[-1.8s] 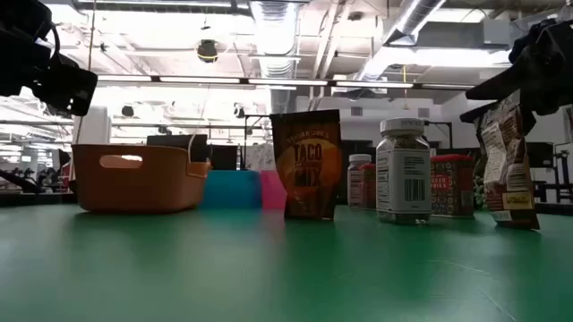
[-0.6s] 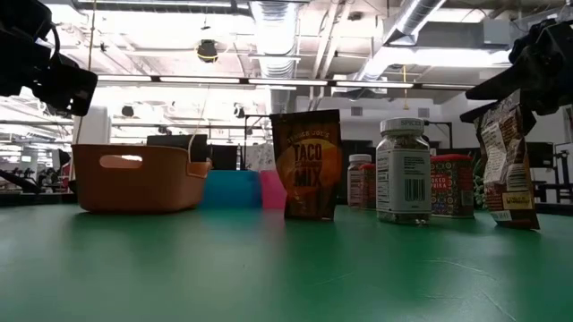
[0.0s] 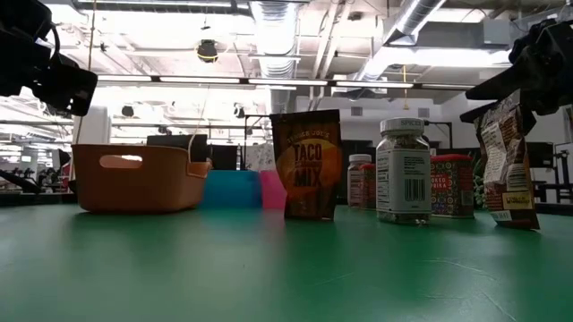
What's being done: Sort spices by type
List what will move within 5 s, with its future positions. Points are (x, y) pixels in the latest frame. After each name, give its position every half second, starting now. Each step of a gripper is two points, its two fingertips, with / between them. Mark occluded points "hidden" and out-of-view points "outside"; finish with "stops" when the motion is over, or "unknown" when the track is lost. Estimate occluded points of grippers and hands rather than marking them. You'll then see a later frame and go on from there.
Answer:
robot's left gripper: (87, 80)/(46, 60) (87, 80)/(46, 60) (104, 78)/(74, 59) (101, 89)/(73, 66) (115, 58)/(91, 32) (153, 35)/(140, 13) outside (220, 31)/(210, 12) (291, 85)/(285, 76) (324, 112)/(320, 105) (332, 112)/(332, 112)
robot's right gripper: (465, 96)/(459, 118) (465, 96)/(459, 118) (465, 96)/(459, 118) (465, 96)/(459, 118) (464, 95)/(459, 117) (463, 87)/(457, 115) (442, 72)/(442, 91) (416, 46)/(420, 61) outside/(414, 11) outside/(409, 15) (403, 0)/(409, 16)

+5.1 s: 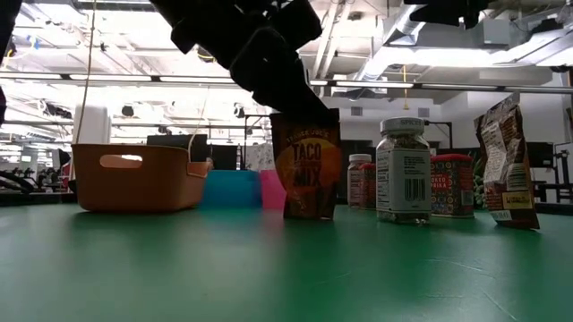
brown taco seasoning packet: (306, 165) (265, 99) (219, 129) (173, 159) (162, 167) stops
robot's left gripper: (332, 113)/(332, 113) (283, 60)/(283, 60) (214, 94)/(214, 94) (183, 145)/(183, 145) (188, 145)/(187, 146) (191, 132)/(190, 131) (185, 8)/outside (1, 7)/outside outside outside outside
robot's right gripper: outside/(409, 16) (403, 1)/(409, 17) (403, 0)/(408, 17) (403, 0)/(408, 17) outside/(408, 17) outside/(408, 17) (403, 2)/(408, 19) (404, 1)/(410, 16) outside outside outside

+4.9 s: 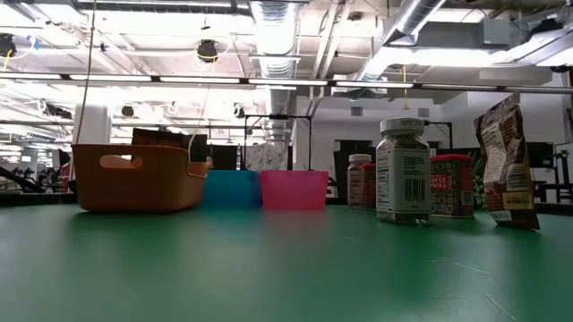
brown taco seasoning packet: hidden hidden (13, 109) (107, 91) (163, 94) (162, 128) (152, 155) (157, 161) stops
robot's left gripper: outside outside outside (128, 33)/(128, 33) (180, 48)/(180, 48) (176, 88)/(176, 88) (163, 116)/(163, 116) (168, 120)/(168, 118) (162, 122)/(162, 117) (142, 65)/(140, 51) outside
robot's right gripper: outside outside outside outside outside outside outside stops

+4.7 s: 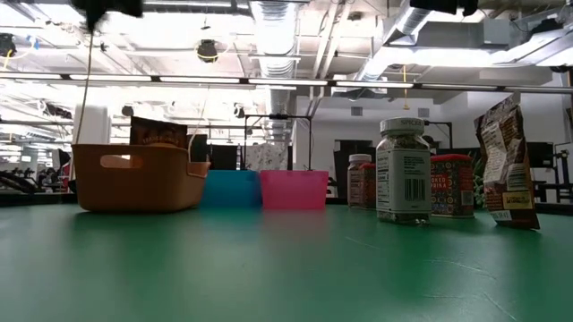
spice jar with green label: hidden hidden hidden hidden hidden hidden hidden hidden hidden (27, 63) (110, 86)
robot's left gripper: (85, 18)/outside outside outside outside outside outside outside outside outside outside (126, 68)/(107, 59)
robot's right gripper: outside/(409, 3) outside outside outside outside outside outside outside outside outside outside/(393, 3)

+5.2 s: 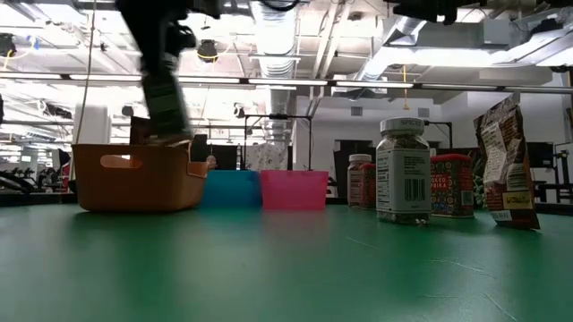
spice jar with green label: (165, 101) (200, 113) (224, 125) (207, 131) (193, 136) hidden hidden hidden hidden hidden hidden
robot's left gripper: (162, 78)/(149, 66) (206, 100)/(204, 92) (217, 121)/(219, 120) (225, 132)/(227, 132) (184, 126)/(181, 127) (178, 159)/(169, 161) (176, 168)/(165, 170) (178, 156)/(166, 160) (184, 124)/(176, 129) (231, 103)/(229, 94) (242, 65)/(246, 53)
robot's right gripper: outside/(391, 11) (382, 25)/(391, 40) (383, 31)/(389, 49) (384, 31)/(389, 49) (383, 33)/(389, 51) (383, 33)/(389, 51) (383, 33)/(389, 51) (383, 33)/(389, 51) (383, 43)/(390, 58) (378, 79)/(393, 86) (354, 124)/(368, 128)

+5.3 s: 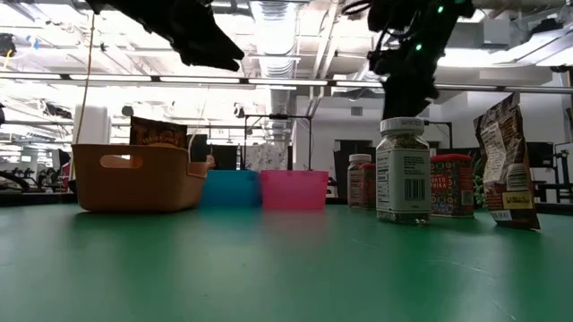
dark glass spice jar: (422, 179) (422, 179) (422, 179) (422, 179) (422, 179) (422, 179) (422, 179) (387, 154) (344, 122) (315, 102) (297, 91)
robot's left gripper: (238, 66)/(241, 55) (240, 58)/(244, 49) (241, 58)/(244, 51) (239, 62)/(241, 56) (238, 63)/(240, 58) (238, 63)/(240, 58) (237, 65)/(238, 60) (236, 67)/(235, 63) (242, 74)/(240, 69) (275, 86)/(278, 83) (288, 79)/(293, 75)
robot's right gripper: (381, 128)/(394, 131) (396, 138)/(410, 140) (413, 145)/(418, 144) (409, 156)/(403, 152) (413, 152)/(406, 148) (423, 153)/(416, 150) (412, 175)/(404, 172) (406, 176)/(399, 174) (360, 122)/(356, 123) (309, 89)/(312, 91) (302, 77)/(303, 79)

